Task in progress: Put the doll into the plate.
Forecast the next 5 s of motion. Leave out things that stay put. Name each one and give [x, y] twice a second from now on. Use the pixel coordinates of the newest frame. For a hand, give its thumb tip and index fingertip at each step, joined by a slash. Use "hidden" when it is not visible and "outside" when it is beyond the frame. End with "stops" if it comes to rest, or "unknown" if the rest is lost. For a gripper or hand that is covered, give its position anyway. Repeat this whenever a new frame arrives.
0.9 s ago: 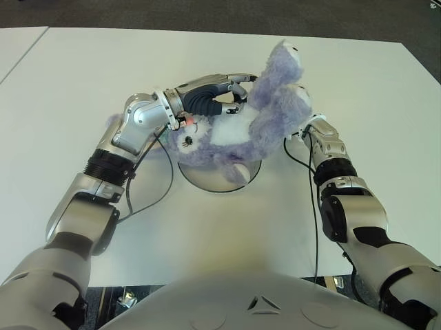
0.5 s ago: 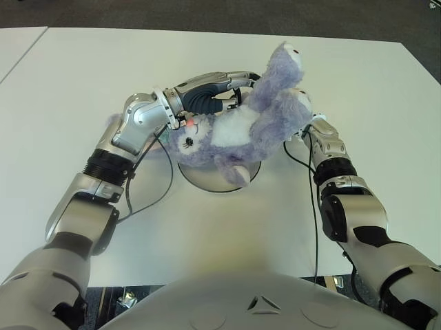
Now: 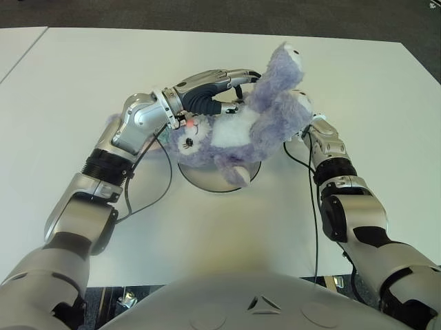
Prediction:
purple plush rabbit doll: [230, 126] [228, 136] [227, 142] [227, 142] [227, 142] [227, 142] [227, 142] [227, 142] [230, 142] stops
left robot hand: [239, 108]/[240, 98] [235, 97]/[253, 84] [222, 85]/[244, 66] [196, 71]/[204, 40] [170, 56]/[163, 15] [142, 47]/[127, 3] [113, 47]/[98, 10] [83, 47]/[69, 16] [99, 76]/[88, 73] [112, 82]/[97, 84] [116, 82]/[102, 85]
right robot hand: [274, 111]/[264, 94] [274, 111]/[264, 94] [273, 111]/[264, 94] [273, 111]/[263, 95] [273, 111]/[263, 95] [273, 111]/[262, 95] [272, 111]/[262, 94] [272, 110]/[261, 94] [276, 111]/[265, 94] [285, 107]/[275, 92] [297, 104]/[290, 91]

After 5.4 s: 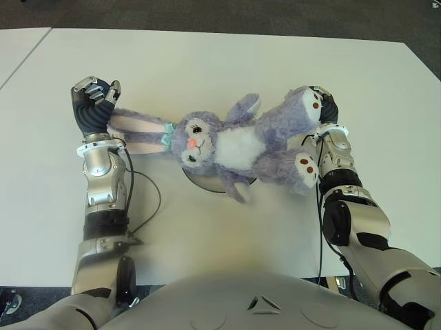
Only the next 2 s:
left robot hand: [117, 82]/[105, 86] [118, 81]/[107, 86] [119, 79]/[109, 84] [126, 78]/[116, 83] [134, 78]/[124, 82]

